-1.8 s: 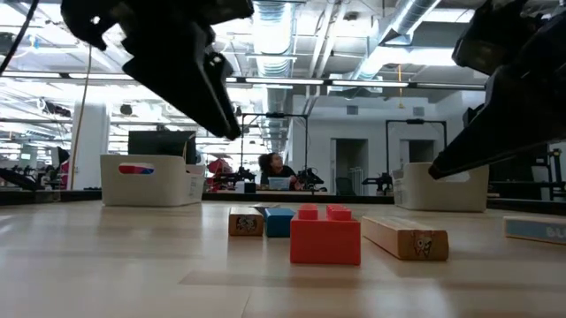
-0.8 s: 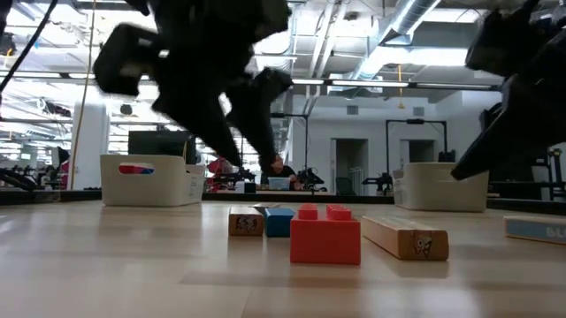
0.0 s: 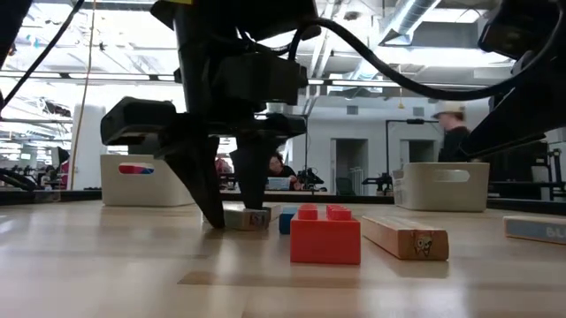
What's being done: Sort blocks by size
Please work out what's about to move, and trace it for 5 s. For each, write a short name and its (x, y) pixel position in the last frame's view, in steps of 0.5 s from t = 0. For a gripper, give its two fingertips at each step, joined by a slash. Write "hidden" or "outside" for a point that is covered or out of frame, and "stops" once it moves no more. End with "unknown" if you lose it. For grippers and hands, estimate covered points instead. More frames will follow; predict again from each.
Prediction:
wooden block with cartoon print: (237, 217) (205, 197) (173, 176) (141, 155) hidden hidden hidden hidden hidden hidden hidden
wooden block with dark print: (264, 212) (264, 212) (264, 212) (264, 212) (264, 212) (264, 212) (264, 212) (266, 210) (264, 199) (257, 187) hidden
robot's left gripper: (244, 221)/(209, 228) (216, 216)/(200, 220) (197, 128)/(190, 131) (161, 140)/(159, 145) (226, 136)/(228, 136) (272, 174)/(261, 182) (266, 189)/(237, 194) (277, 211)/(247, 215) (263, 218)/(249, 219) (237, 158)/(232, 159) (167, 140)/(165, 142)
robot's right gripper: (462, 146)/(455, 155) (462, 145)/(455, 154) (462, 145)/(456, 155) (461, 145)/(455, 155) (457, 143)/(452, 152) (457, 142)/(453, 152) (460, 142)/(454, 152) (497, 132)/(483, 146) (493, 132)/(480, 144) stops

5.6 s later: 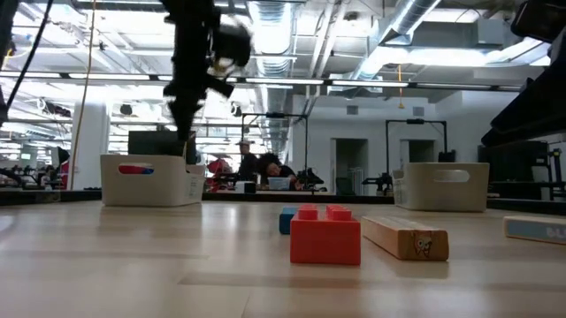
blue block: (292, 220) (292, 220) (292, 220) (296, 220) (293, 220) (275, 207) (255, 190) (234, 173) (195, 156) hidden hidden
robot's left gripper: (180, 140)/(178, 143) (270, 104)/(251, 113) (297, 158)/(273, 169) (299, 215)/(267, 222) (299, 189)/(267, 195) (303, 208)/(270, 214) (277, 224)/(259, 226) (238, 181)/(226, 182) (182, 144)/(178, 146) (166, 142)/(162, 148) (260, 127)/(248, 127)
robot's right gripper: (492, 123)/(482, 140) (516, 151)/(506, 164) (506, 159)/(502, 168) (522, 160)/(514, 171) (521, 160)/(513, 171) (521, 159)/(513, 170) (520, 159)/(512, 170) (519, 157)/(511, 169) (519, 153)/(511, 167) (511, 149)/(504, 163) (504, 149)/(498, 162)

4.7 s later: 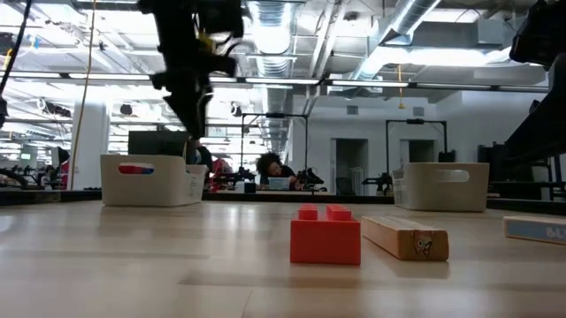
red toy brick: (325, 236) (325, 236) (325, 236) (314, 232) (294, 225) (274, 217) (266, 215) (265, 214) (246, 193) (220, 163) hidden
robot's left gripper: (200, 138)/(194, 141) (285, 114)/(269, 112) (346, 145)/(310, 144) (328, 191)/(307, 208) (293, 138)/(269, 150) (290, 174)/(248, 188) (284, 187)/(239, 199) (283, 218)/(240, 227) (278, 205)/(254, 211) (201, 145)/(191, 149) (174, 151)/(173, 161)

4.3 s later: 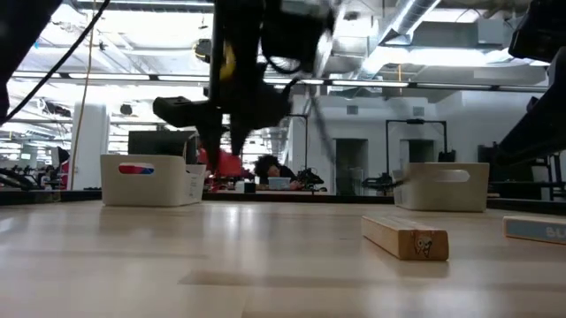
wooden block with orange dog print: (403, 238) (403, 238) (403, 238) (403, 238) (403, 238) (399, 237) (373, 227) (323, 204) (235, 166) (175, 139) (197, 170)
robot's left gripper: (227, 164)/(211, 167) (188, 149)/(186, 154) (185, 136)/(186, 148) (248, 134)/(235, 140) (348, 159)/(313, 172) (410, 203)/(352, 217) (365, 232)/(320, 241) (322, 219)/(306, 222) (218, 172)/(213, 175) (165, 140)/(167, 145) (173, 127)/(178, 133)
robot's right gripper: (501, 147)/(495, 160) (501, 145)/(494, 159) (498, 144)/(492, 158) (493, 116)/(479, 137) (523, 174)/(519, 183) (551, 182)/(541, 190) (549, 181)/(539, 189) (543, 177)/(534, 186) (538, 172)/(530, 183) (532, 167)/(524, 179) (493, 156)/(493, 173)

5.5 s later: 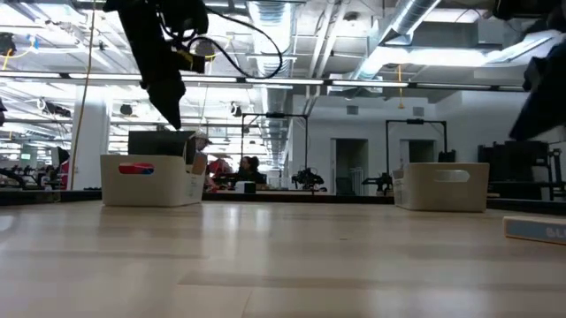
wooden block with blue label: (543, 231) (543, 231) (541, 231) (536, 226) (375, 80) (289, 48) (271, 42) (262, 55) (212, 97) (176, 136) hidden
robot's left gripper: (174, 123)/(177, 129) (177, 119)/(179, 126) (171, 122)/(172, 128) (200, 114)/(196, 118) (250, 80)/(245, 74) (258, 17)/outside (278, 30)/(273, 15) (278, 21)/(276, 16) (231, 88)/(232, 88) (173, 130)/(177, 133) (183, 117)/(192, 121)
robot's right gripper: (533, 100)/(513, 131) outside outside outside/(561, 226) (369, 83)/(375, 83) (280, 49)/(288, 53) (262, 33)/(270, 39) (261, 32)/(270, 39) (313, 74)/(322, 78) (358, 104)/(362, 104) (485, 172)/(475, 162)

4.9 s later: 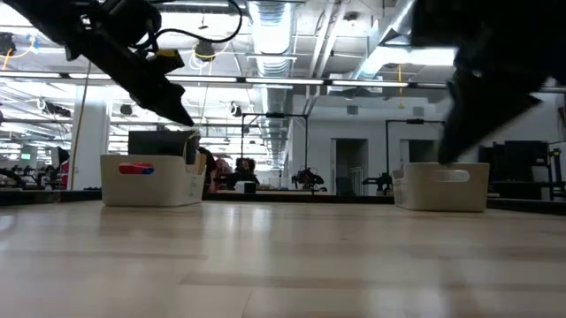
yellow block: hidden hidden hidden hidden hidden (345, 40) (294, 20) hidden (295, 13) (301, 10) (308, 9)
robot's left gripper: (183, 120)/(190, 125) (194, 114)/(201, 115) (192, 116)/(198, 119) (192, 116)/(198, 119) (213, 119)/(207, 111) (267, 78)/(265, 89) (287, 22)/(292, 39) outside/(309, 12) outside/(309, 16) (308, 0)/(310, 19) (308, 13)/(310, 22)
robot's right gripper: (435, 156)/(433, 150) outside outside outside (488, 110)/(483, 113) (314, 44)/(319, 54) (275, 10)/(279, 25) (274, 7)/(278, 22) (273, 5)/(278, 20) (273, 4)/(278, 21) (271, 14)/(282, 41)

